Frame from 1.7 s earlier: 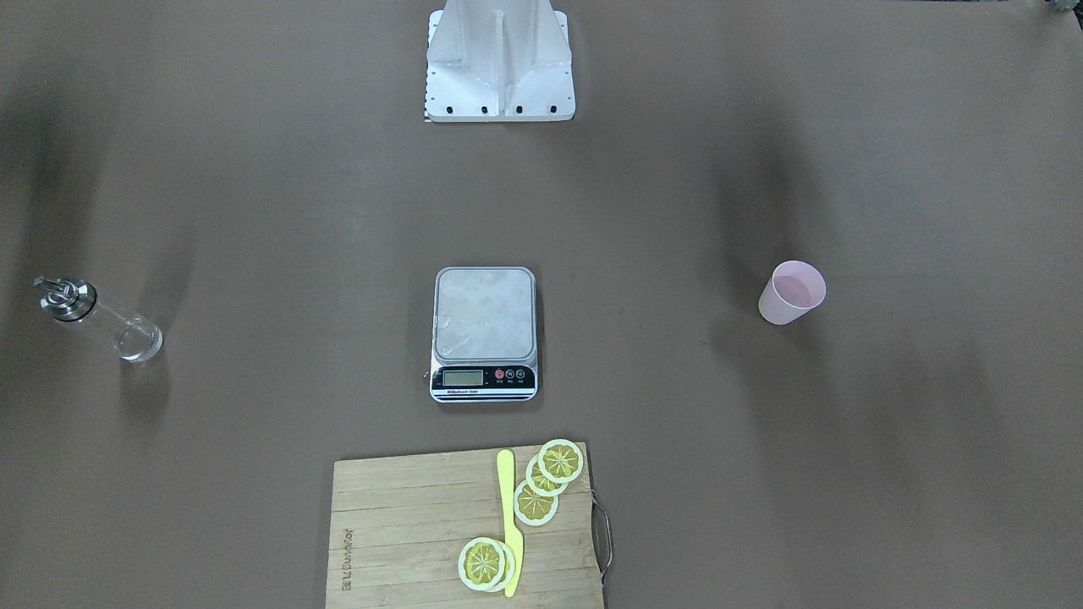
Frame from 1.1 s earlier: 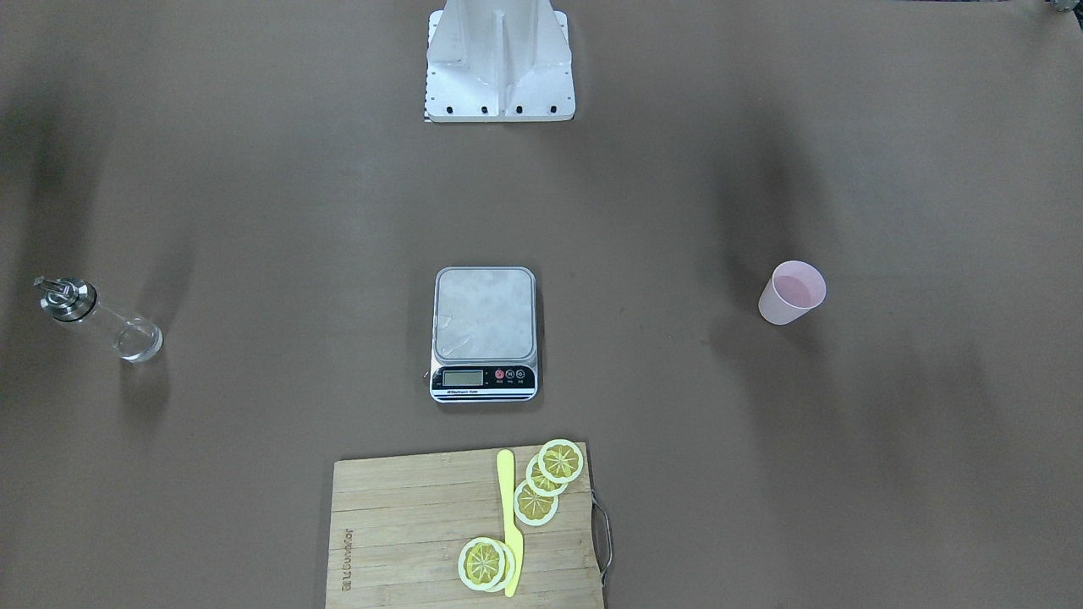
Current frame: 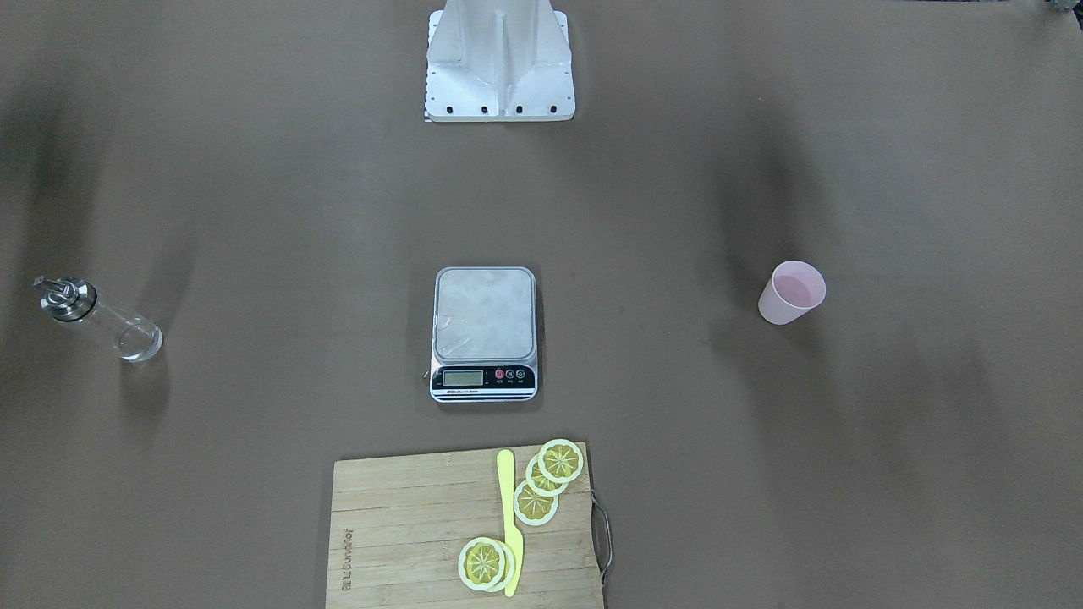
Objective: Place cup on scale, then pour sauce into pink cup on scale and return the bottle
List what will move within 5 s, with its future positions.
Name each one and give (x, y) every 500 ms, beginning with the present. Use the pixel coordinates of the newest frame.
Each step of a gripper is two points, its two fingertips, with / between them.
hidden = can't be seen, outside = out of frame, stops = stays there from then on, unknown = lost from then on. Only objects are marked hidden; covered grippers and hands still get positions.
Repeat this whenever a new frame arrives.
robot's left gripper: outside outside outside outside outside outside (1053, 223)/(990, 228) (911, 253)/(855, 262) (870, 273)/(817, 281) (848, 276)/(797, 285) (831, 281)/(800, 286)

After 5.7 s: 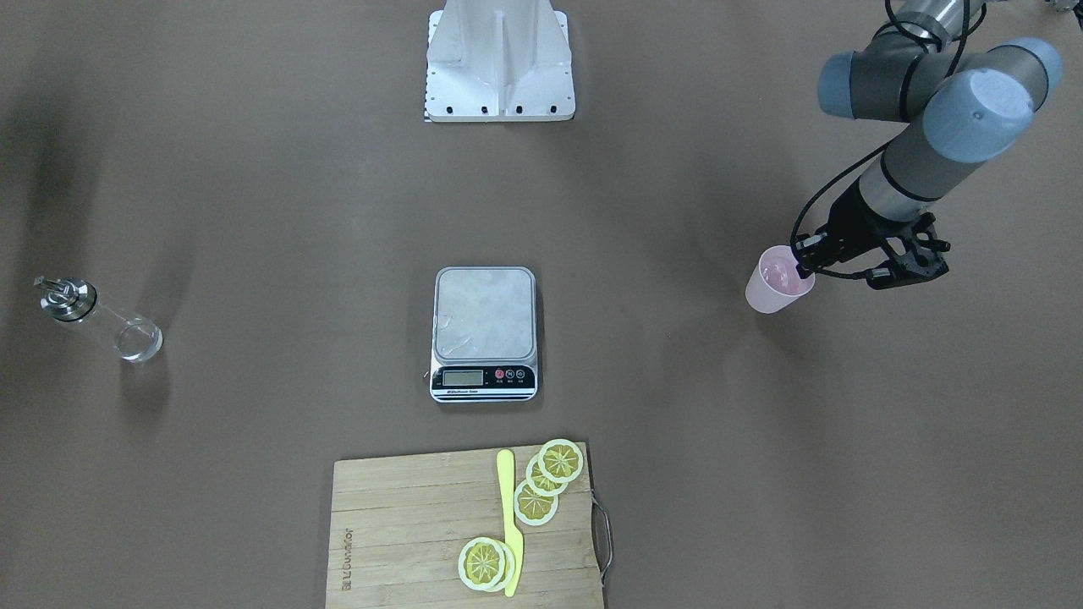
pink cup: (778, 279) (663, 260) (586, 261) (533, 277) (486, 291) stops
robot's left gripper: (802, 274)/(800, 274) (713, 253)/(711, 253) (564, 248)/(562, 249) (515, 276)/(513, 277) (504, 277)/(503, 278) (504, 277)/(503, 278) (512, 266)/(487, 281) (548, 239)/(493, 267) (615, 211)/(556, 237) (714, 205)/(649, 223) (828, 211)/(757, 220)

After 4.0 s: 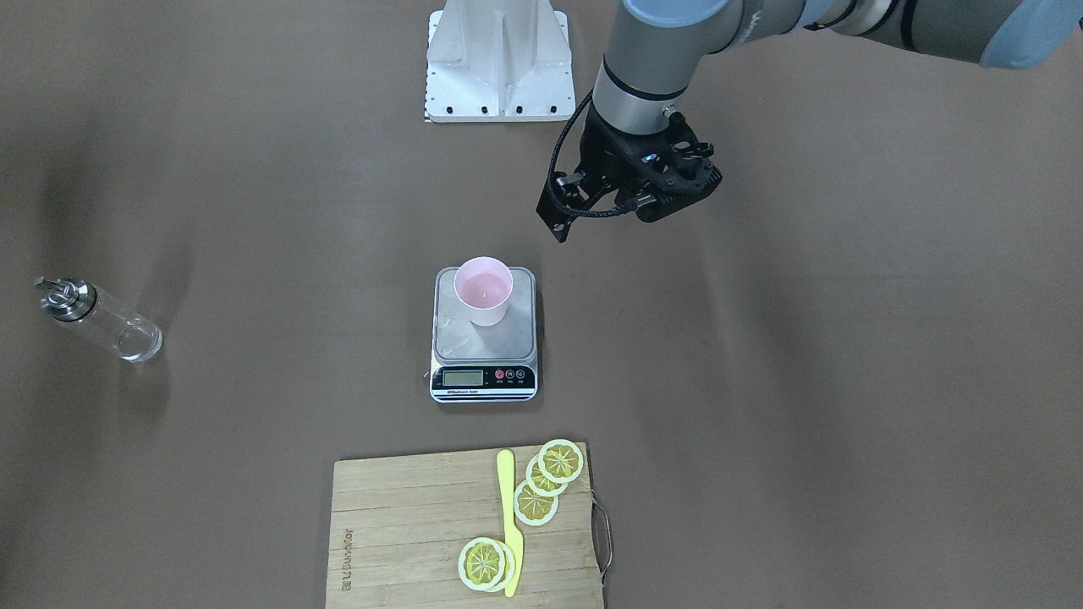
robot's left gripper: (622, 211)/(562, 236) (726, 204)/(660, 221) (835, 212)/(764, 220) (864, 217)/(792, 226) (862, 220)/(790, 229) (862, 223)/(790, 232) stops
robot's right gripper: outside outside outside (31, 218)/outside (69, 238)/(3, 264) (90, 261)/(23, 286) (120, 272)/(54, 295) (127, 289)/(59, 310) (134, 300)/(65, 321) (139, 307)/(70, 327) (133, 320)/(75, 336)

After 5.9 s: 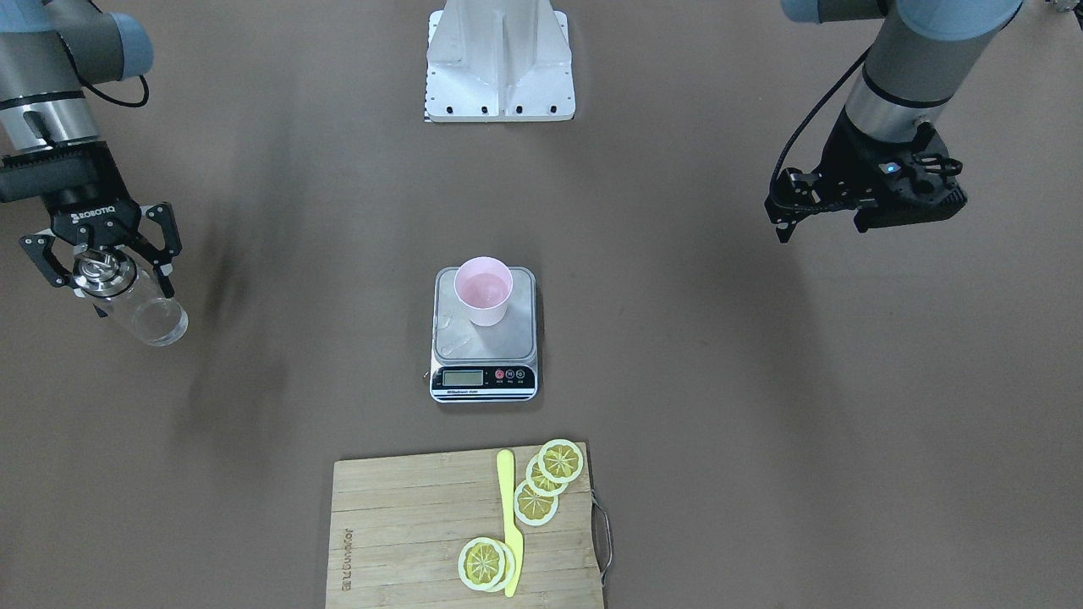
glass sauce bottle with metal spout: (132, 298) (217, 290) (271, 286) (304, 283) (325, 289) (346, 296) (366, 303) stops
robot's left gripper: (855, 229)/(783, 237) (862, 235)/(790, 244) (896, 256)/(821, 264) (915, 259)/(838, 262) (931, 257)/(854, 261) (943, 257)/(866, 262) (956, 258)/(879, 263) (964, 263)/(887, 267) stops
robot's right gripper: (166, 297)/(109, 313) (226, 298)/(164, 311) (322, 277)/(273, 282) (318, 284)/(281, 284) (334, 305)/(304, 304) (352, 311)/(333, 306) (365, 309)/(357, 302) (360, 314)/(359, 306) (356, 318)/(358, 308) (353, 314)/(360, 302) (348, 313)/(358, 299)

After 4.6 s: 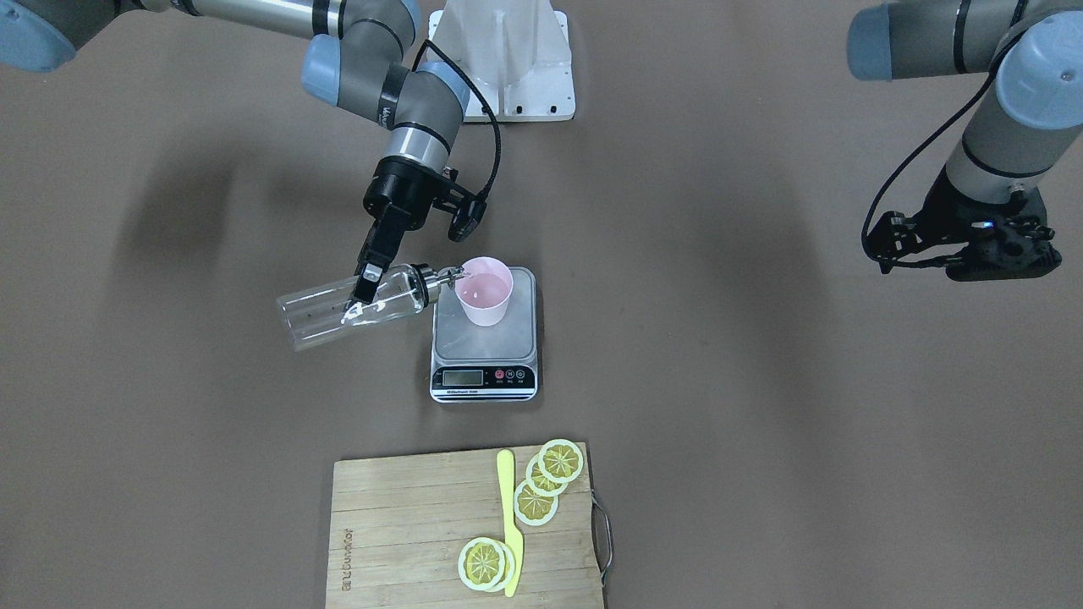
glass sauce bottle with metal spout: (360, 304) (357, 304) (359, 304) (360, 304) (359, 305) (320, 313) (280, 321) (242, 328) (219, 345) (196, 362) (174, 378)
robot's right gripper: (352, 314)/(360, 301) (348, 313)/(358, 299) (343, 314)/(355, 300) (349, 312)/(358, 297) (358, 313)/(358, 300) (375, 315)/(357, 307) (327, 318)/(287, 319) (270, 335)/(213, 343) (245, 350)/(185, 360) (218, 370)/(163, 377) (205, 381)/(152, 386)

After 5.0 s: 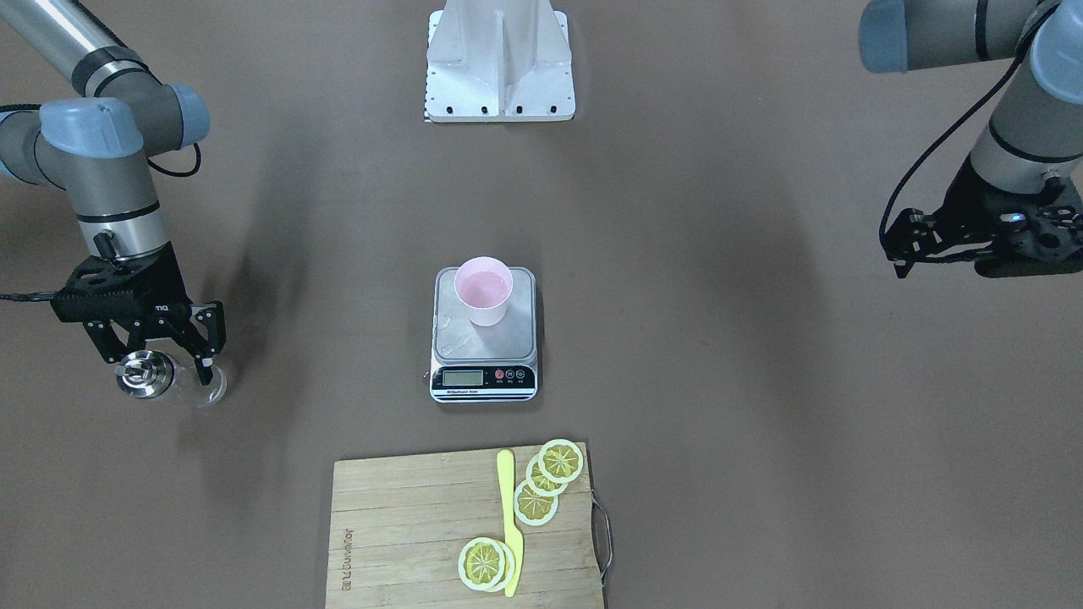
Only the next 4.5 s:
robot's left gripper: (983, 267)/(902, 272) (982, 267)/(901, 272) (983, 267)/(902, 272) (984, 266)/(903, 271) (984, 264)/(903, 268) (992, 258)/(910, 262) outside/(1013, 244) outside outside outside
robot's right gripper: (204, 381)/(152, 386) (208, 383)/(149, 389) (211, 371)/(135, 378) (198, 305)/(122, 315) (144, 239)/(68, 253) outside outside outside outside outside

